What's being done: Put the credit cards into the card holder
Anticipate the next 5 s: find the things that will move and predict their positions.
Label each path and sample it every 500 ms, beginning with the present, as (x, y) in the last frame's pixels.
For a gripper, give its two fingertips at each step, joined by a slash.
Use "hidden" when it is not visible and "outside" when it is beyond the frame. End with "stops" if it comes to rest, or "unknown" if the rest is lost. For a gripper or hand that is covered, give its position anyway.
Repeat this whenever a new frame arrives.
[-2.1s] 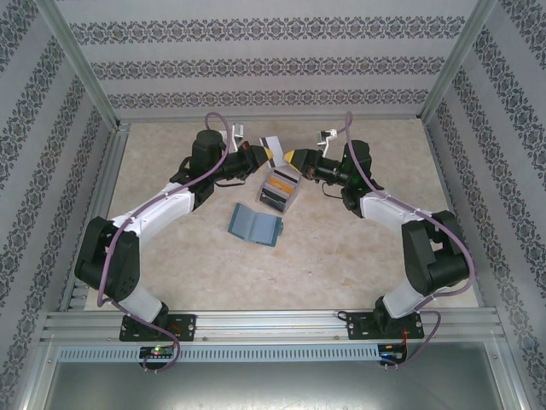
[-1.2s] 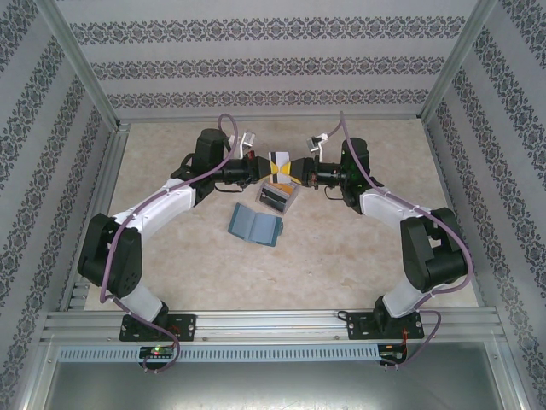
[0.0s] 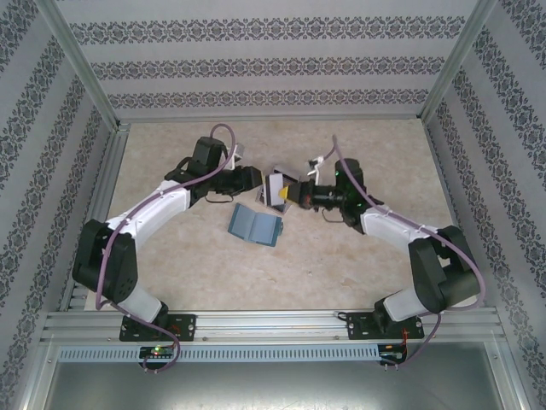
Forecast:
white card with black stripe: (274, 190) (263, 226) (260, 229) (260, 227) (258, 226) (254, 226) (257, 226) (258, 229) (255, 229) stops
robot's left gripper: (255, 184)/(263, 181) (226, 217)/(236, 214) (228, 225)/(233, 223) (230, 231)/(232, 230) stops
robot's right gripper: (280, 194)/(280, 194) (267, 233)/(268, 233) (265, 232)/(265, 232) (264, 230)/(264, 231) (262, 230)/(262, 230) (259, 229)/(259, 229) (259, 229)/(261, 230) (263, 229)/(268, 230) (262, 229)/(265, 230) (255, 228)/(258, 229) (256, 227)/(260, 227)

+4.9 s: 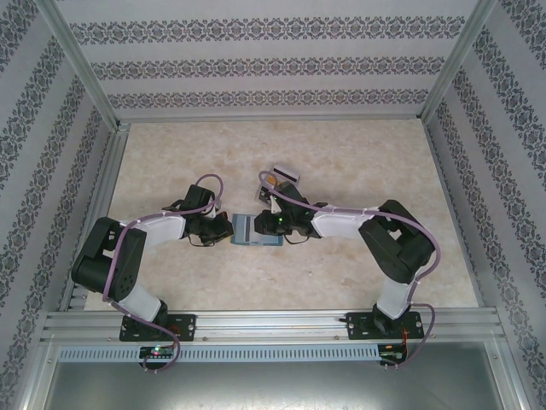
white card with black stripe: (252, 229) (250, 229) (245, 229) (246, 229) (246, 230) (246, 230) (244, 237) (241, 249) (241, 253) stops
blue card holder: (257, 230) (257, 230) (257, 230) (257, 230) (256, 230) (255, 230) (249, 235) (241, 242) (236, 245) stops
robot's left gripper: (233, 234)/(233, 234) (233, 234)/(233, 234) (233, 234)/(233, 234) (232, 234)/(233, 234) (227, 233)/(234, 229) (236, 202)/(243, 200) (236, 226)/(239, 225) (219, 254)/(222, 252) (217, 253)/(221, 251) (221, 219)/(227, 217) (240, 199)/(247, 196)
robot's right gripper: (255, 228)/(259, 228) (257, 234)/(261, 234) (250, 233)/(254, 232) (258, 232)/(263, 232) (264, 230)/(269, 230) (265, 244)/(270, 244) (273, 241)/(278, 241) (256, 228)/(261, 228) (232, 225)/(237, 225) (249, 191)/(254, 191) (292, 165)/(302, 166)

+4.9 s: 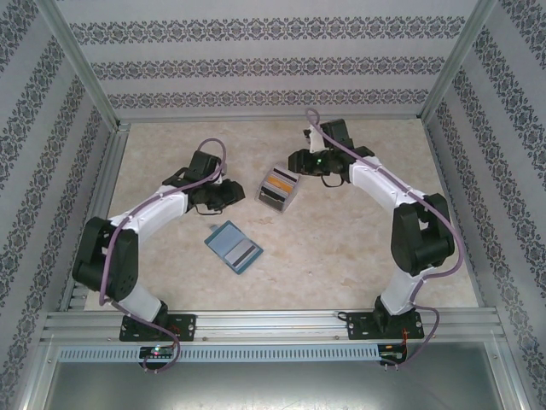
robot's left gripper: (236, 200)/(243, 197) (254, 198)/(261, 194) (259, 201)/(267, 198) (261, 202)/(268, 199) (261, 206)/(269, 202) stops
robot's right gripper: (288, 166)/(296, 167) (290, 172)/(300, 174) (283, 172)/(293, 173) (285, 164)/(296, 164) (276, 171)/(287, 170) (276, 173)/(287, 171) (276, 174)/(287, 172) (276, 173)/(287, 171) (277, 171)/(286, 170) (283, 167)/(293, 165) (281, 174)/(291, 170)

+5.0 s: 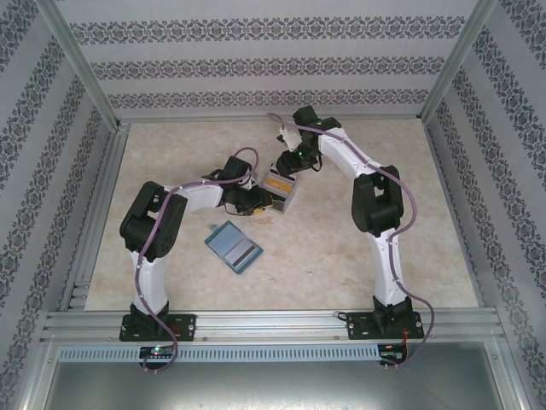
robot's left gripper: (265, 209)/(271, 205) (265, 208)/(271, 204) (265, 207)/(272, 204) (265, 207)/(272, 204) (265, 207)/(272, 204) (265, 207)/(272, 204) (265, 207)/(272, 204) (265, 207)/(272, 204) (264, 205)/(272, 201) (263, 174)/(271, 170) (258, 159)/(267, 154)
robot's right gripper: (281, 173)/(291, 170) (280, 176)/(290, 172) (281, 176)/(290, 172) (282, 173)/(291, 170) (283, 172)/(291, 170) (285, 170)/(291, 168) (289, 169)/(290, 168) (289, 165)/(290, 165) stops

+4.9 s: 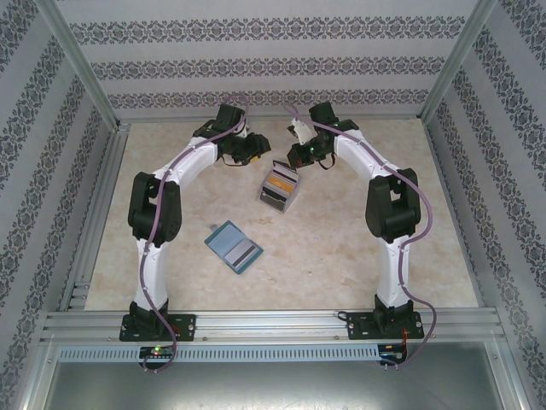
robot's left gripper: (259, 156)/(268, 151) (260, 162)/(270, 154) (266, 162)/(275, 154) (269, 166)/(277, 158) (272, 164)/(277, 160) (275, 160)/(275, 160) (278, 150)/(278, 149) (276, 156)/(276, 156) (274, 164)/(274, 164) stops
robot's right gripper: (289, 163)/(290, 163) (288, 162)/(289, 162) (288, 162)/(289, 162) (288, 163)/(288, 162) (288, 163)/(288, 163) (288, 162)/(289, 162) (290, 154)/(295, 153) (293, 161)/(300, 161) (289, 167)/(297, 166) (290, 168)/(299, 167) (285, 172)/(294, 170)

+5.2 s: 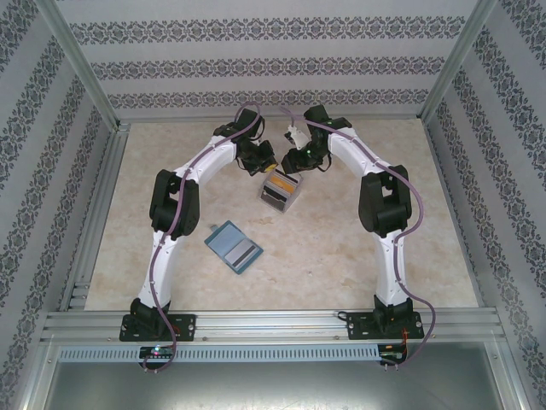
black credit card: (288, 174) (288, 174) (288, 171) (290, 167) (292, 162) (290, 155) (288, 147) (285, 139) (282, 141) (280, 150) (279, 161)
robot's left gripper: (273, 167)/(273, 167) (273, 167)/(273, 167) (273, 167)/(273, 166) (273, 166)/(273, 165) (272, 166)/(279, 160) (273, 159)/(280, 150) (277, 151)/(281, 142) (277, 151)/(281, 142) (279, 142)/(280, 139) (279, 150)/(279, 150) (278, 162)/(278, 162)
robot's right gripper: (285, 172)/(293, 170) (285, 169)/(292, 168) (290, 168)/(292, 168) (294, 167)/(294, 167) (296, 158)/(297, 158) (299, 150)/(299, 150) (296, 144)/(297, 145) (295, 137)/(295, 137) (291, 139)/(291, 139) (288, 148)/(292, 151) (282, 165)/(282, 166)

